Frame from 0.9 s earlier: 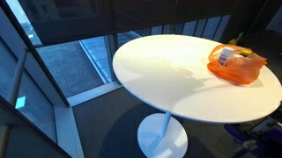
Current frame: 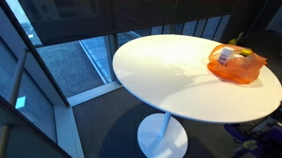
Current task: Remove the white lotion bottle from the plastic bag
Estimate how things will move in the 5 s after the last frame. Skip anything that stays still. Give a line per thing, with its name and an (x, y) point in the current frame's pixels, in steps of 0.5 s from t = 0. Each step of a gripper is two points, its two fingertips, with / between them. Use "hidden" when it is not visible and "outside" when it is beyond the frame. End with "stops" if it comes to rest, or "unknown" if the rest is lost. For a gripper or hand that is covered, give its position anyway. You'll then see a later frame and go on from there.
white lotion bottle: (224, 59) (224, 59) (224, 59) (224, 59) (224, 59) (224, 59) (224, 59) (224, 59) (224, 59) (223, 60) (221, 53)
black robot gripper: outside outside outside outside outside (228, 14)/(247, 15) (228, 21)/(246, 24) (229, 33)/(245, 36) (226, 45)/(240, 45) (223, 53)/(233, 51) (220, 48)/(228, 45)

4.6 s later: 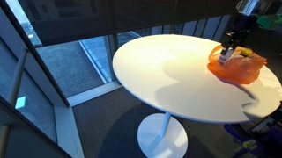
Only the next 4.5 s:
white lotion bottle: (223, 60) (220, 52) (217, 43) (213, 39) (208, 48) (203, 57) (201, 63) stops
black robot gripper: (223, 54)/(231, 52) (220, 46)/(228, 43) (217, 37)/(225, 35) (214, 32)/(221, 29) (209, 41)/(216, 38) (204, 50)/(211, 47) (201, 54)/(209, 50) (202, 50)/(213, 47) outside outside

